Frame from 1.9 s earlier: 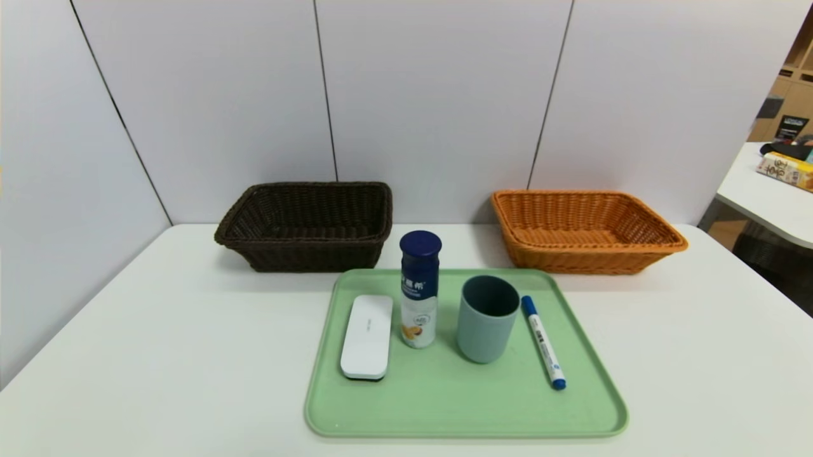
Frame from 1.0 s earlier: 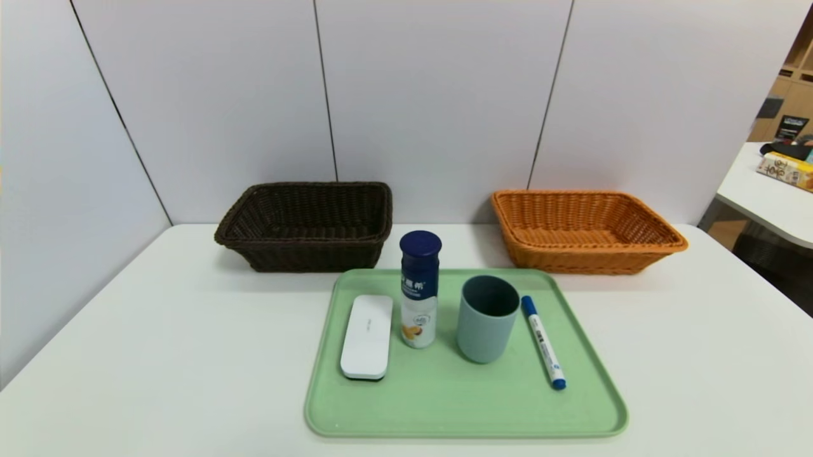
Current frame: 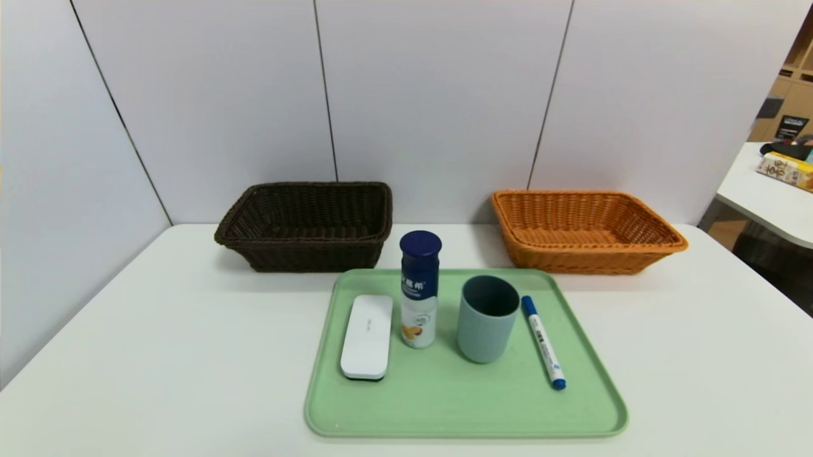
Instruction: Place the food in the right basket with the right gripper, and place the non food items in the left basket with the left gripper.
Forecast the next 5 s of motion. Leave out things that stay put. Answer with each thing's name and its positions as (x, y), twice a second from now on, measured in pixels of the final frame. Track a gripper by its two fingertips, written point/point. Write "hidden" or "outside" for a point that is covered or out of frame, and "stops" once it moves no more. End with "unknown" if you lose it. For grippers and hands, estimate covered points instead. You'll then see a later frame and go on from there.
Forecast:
robot's left gripper: outside outside outside/(71, 374) (41, 297)/(128, 298) (172, 295)/(249, 294) (238, 319)/(313, 325) (292, 319)/(364, 326) (317, 326)/(387, 329) (328, 328)/(397, 333) (333, 335)/(401, 340) (335, 340)/(401, 347)
robot's right gripper: outside outside outside (779, 345)/outside (662, 319)/(726, 303) (630, 329)/(693, 315) (627, 335)/(691, 322) (631, 340)/(697, 327) (632, 341)/(698, 330) (634, 346)/(701, 335) (636, 346)/(703, 335)

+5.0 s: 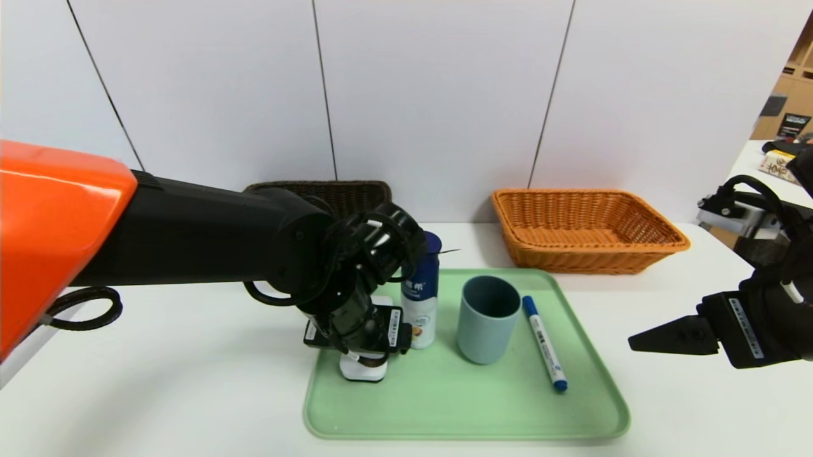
white rectangular case: (367, 338) (366, 337) (365, 337) (360, 331) (344, 309) (300, 248) (276, 201) (283, 181) (289, 182) (294, 190) (298, 201)
robot's left gripper: (335, 340)/(401, 347) (337, 343)/(402, 349) (347, 344)/(384, 348) (343, 338)/(381, 342) (332, 320)/(371, 323) (270, 261)/(311, 264) (259, 185)/(291, 194) (269, 181)/(289, 197) (274, 182)/(289, 201) (283, 187)/(294, 210) (286, 192)/(297, 219)
robot's right gripper: (636, 346)/(703, 335) (639, 350)/(706, 338) (642, 350)/(709, 339) (646, 352)/(713, 341) (647, 353)/(715, 342) (648, 352)/(715, 341) (653, 351)/(720, 340) (664, 354)/(731, 342) (669, 356)/(736, 344) (672, 363)/(739, 350) (672, 368)/(740, 355)

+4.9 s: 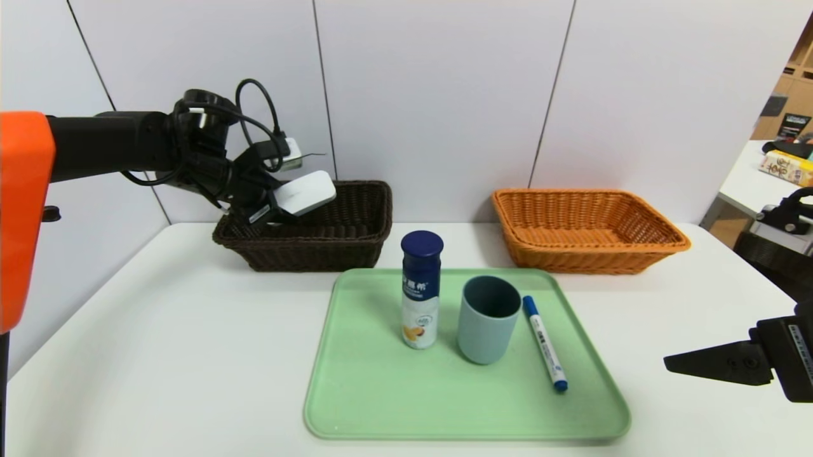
white rectangular case: (297, 198) (305, 223) (310, 239) hidden (310, 239) stops
robot's left gripper: (287, 193)/(297, 217) (284, 188)/(299, 222) (296, 173)/(330, 196) (328, 215)/(391, 233) (325, 301)/(396, 363) (387, 372)/outside (463, 387)/outside (475, 368)/(548, 448) (471, 355)/(541, 422) (464, 346)/(532, 403) (471, 330)/(540, 381)
robot's right gripper: (672, 367)/(740, 354) (674, 369)/(742, 355) (681, 365)/(751, 354) (697, 370)/(769, 363) (714, 371)/(788, 366) (716, 374)/(790, 369) (722, 386)/(799, 381) (728, 383)/(807, 380) stops

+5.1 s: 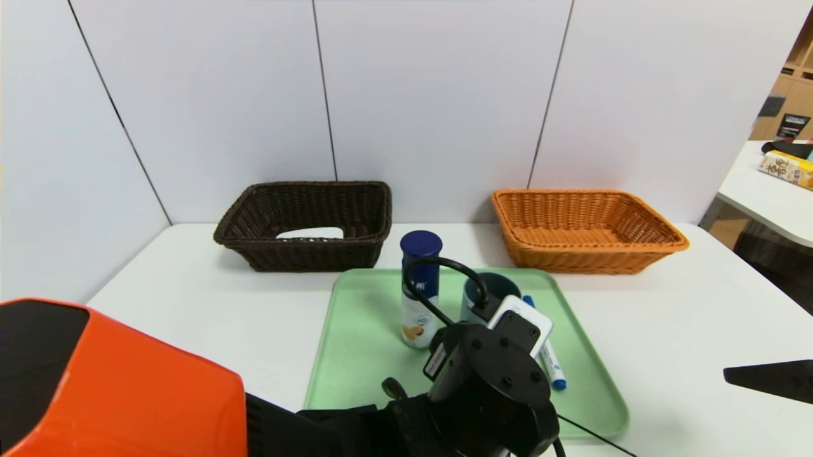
teal cup: (488, 319) (488, 319) (488, 319) hidden hidden hidden hidden hidden hidden (357, 135) (326, 165)
robot's left gripper: (470, 328)/(538, 379) (460, 321)/(526, 367) (459, 308)/(524, 349) (461, 295)/(524, 333) (470, 290)/(522, 321) (476, 293)/(517, 318) (503, 292)/(549, 322) (513, 268)/(569, 302) (488, 202)/(553, 232) (365, 124)/(414, 136) (306, 151)/(343, 160)
robot's right gripper: (731, 378)/(809, 375) (731, 379)/(810, 376) (732, 379)/(810, 376) (733, 381)/(811, 378) (733, 382)/(811, 379) (733, 382)/(811, 379) (733, 383)/(810, 380) (732, 383)/(810, 380) (733, 386)/(810, 383) (738, 386)/outside (742, 392)/outside

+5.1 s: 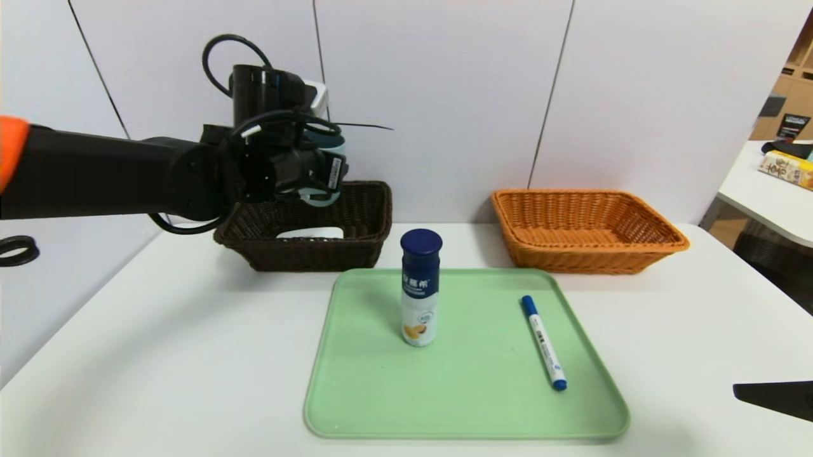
teal cup: (321, 170) (325, 189) (331, 199) (343, 206) (357, 208) stops
robot's left gripper: (307, 156)/(343, 165) (314, 180)/(345, 187) (320, 194)/(349, 200) (312, 190)/(352, 199) (286, 172)/(337, 180) (231, 189)/(295, 198) (209, 257)/(280, 273) (236, 280)/(303, 314) stops
robot's right gripper: (741, 394)/outside (740, 402)/outside (738, 404)/outside (739, 405)/outside (740, 397)/outside (697, 347)/(765, 335) (597, 314)/(652, 291) (512, 311)/(562, 274) (470, 313)/(517, 274) (420, 295)/(468, 255) (401, 289)/(450, 251)

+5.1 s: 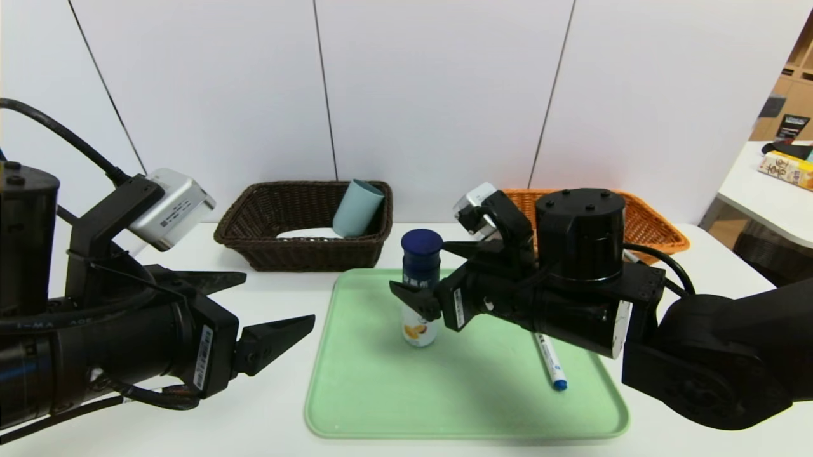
blue-capped yogurt bottle: (419, 289) (419, 289) (419, 289) (422, 287) (426, 250) (440, 202) (495, 141) (545, 137) (569, 157) (594, 177) (608, 189)
robot's left gripper: (243, 280)/(309, 318) (246, 283)/(313, 321) (250, 285)/(316, 323) (252, 286)/(318, 324) (254, 285)/(320, 323) (253, 285)/(318, 323) (253, 284)/(319, 322) (255, 284)/(321, 322) (256, 284)/(321, 322) (257, 285)/(323, 323) (261, 288)/(326, 326)
robot's right gripper: (398, 287)/(447, 249) (393, 283)/(442, 247) (391, 289)/(440, 253) (405, 279)/(429, 262) (407, 258)/(428, 244) (420, 197)/(442, 187) (481, 120)/(504, 115) (537, 119)/(560, 115) (577, 146)/(599, 143) (601, 164)/(624, 162) (593, 167)/(614, 164)

